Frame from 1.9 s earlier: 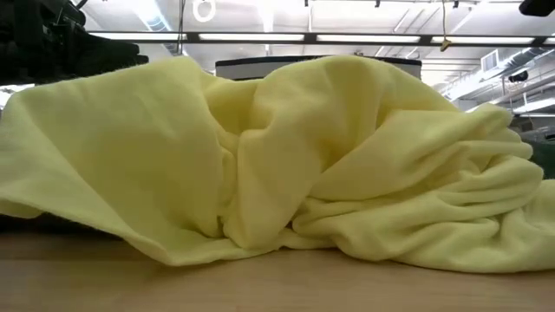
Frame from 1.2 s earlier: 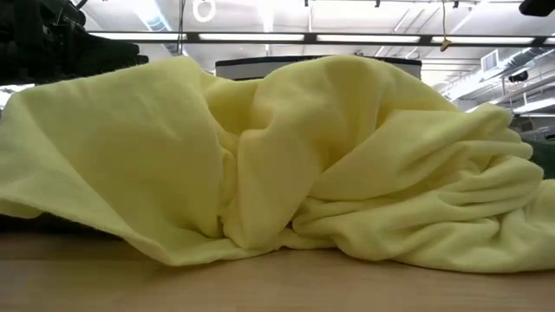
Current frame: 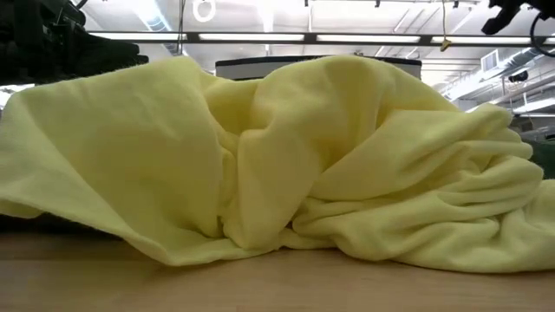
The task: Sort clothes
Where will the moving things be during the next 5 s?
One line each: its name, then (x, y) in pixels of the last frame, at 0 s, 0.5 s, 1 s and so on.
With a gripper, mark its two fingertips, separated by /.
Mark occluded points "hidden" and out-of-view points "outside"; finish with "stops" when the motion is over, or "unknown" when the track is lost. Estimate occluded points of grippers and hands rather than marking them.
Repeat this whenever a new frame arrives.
robot's right gripper: outside outside/(439, 5) (431, 34)/(427, 47) (430, 74)/(427, 84) (428, 105)/(427, 110) (424, 114)/(426, 116) (414, 72)/(418, 74) (432, 92)/(437, 94) (486, 80)/(493, 86) (514, 85)/(521, 89) (550, 151)/outside

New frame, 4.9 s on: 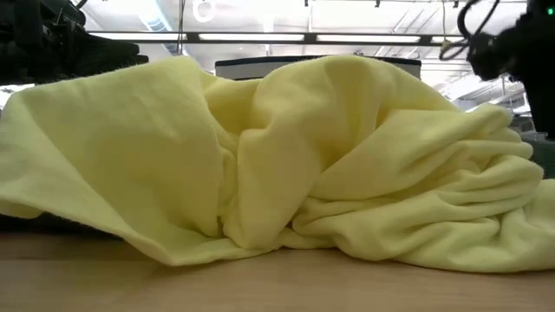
dark green garment: (520, 178) (519, 174) (497, 138) (438, 77) (361, 41) (300, 13) hidden hidden hidden hidden hidden
robot's right gripper: (547, 135)/outside (526, 205)/(545, 208) (492, 92)/(492, 92) outside outside outside (332, 56)/(333, 56) (299, 118)/(306, 122) (321, 56)/(330, 61) outside (373, 2)/(374, 21)

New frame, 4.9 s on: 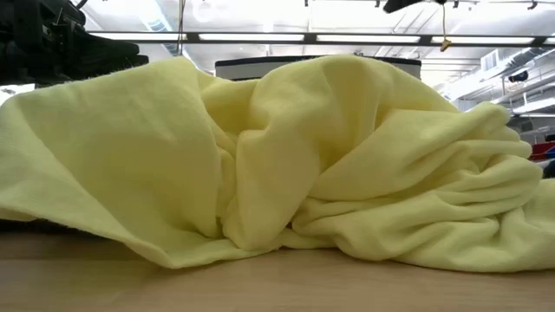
yellow shirt: (274, 166) (274, 166) (274, 166) (285, 166) (363, 136) (394, 96) (388, 94) (381, 103) (383, 117) stops
robot's right gripper: outside/(384, 14) (355, 47)/(356, 64) (363, 120)/(360, 130) (368, 188)/(366, 187) (341, 10)/(341, 11) outside outside outside (320, 100)/(322, 101) (321, 104)/(326, 106) (345, 35)/(350, 41)

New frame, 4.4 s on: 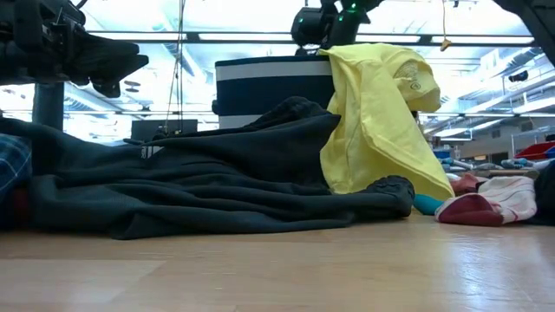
yellow shirt: (382, 119) (382, 119) (382, 119) (374, 110) (356, 88) (338, 67) (336, 77) (338, 96) (345, 93) (332, 98) hidden
robot's right gripper: (319, 116)/(324, 118) (338, 51)/(344, 56) (397, 23)/(399, 32) (423, 100)/(425, 106) (385, 156)/(391, 156) (322, 82)/(322, 82) outside (298, 56)/(300, 57) (311, 55)/(318, 60) (276, 8)/(280, 21) (252, 38)/(252, 53)

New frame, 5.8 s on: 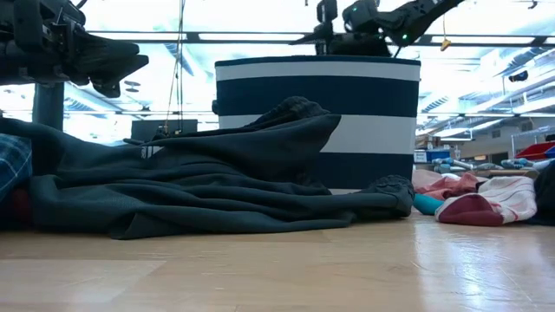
robot's left gripper: (147, 60)/(138, 51) (147, 61)/(138, 51) (147, 61)/(139, 51) (147, 61)/(139, 51) (147, 60)/(138, 51) (145, 42)/(136, 29) (143, 24)/(134, 7) (185, 40)/(182, 27) (161, 39)/(159, 25) (175, 90)/(180, 80) (201, 147)/(209, 154)
robot's right gripper: (291, 43)/(292, 55) (330, 26)/(331, 34) (379, 16)/(380, 24) (400, 37)/(400, 45) (442, 56)/(440, 62) (498, 108)/(498, 112) (494, 124)/(495, 126) (486, 122)/(487, 124) stops

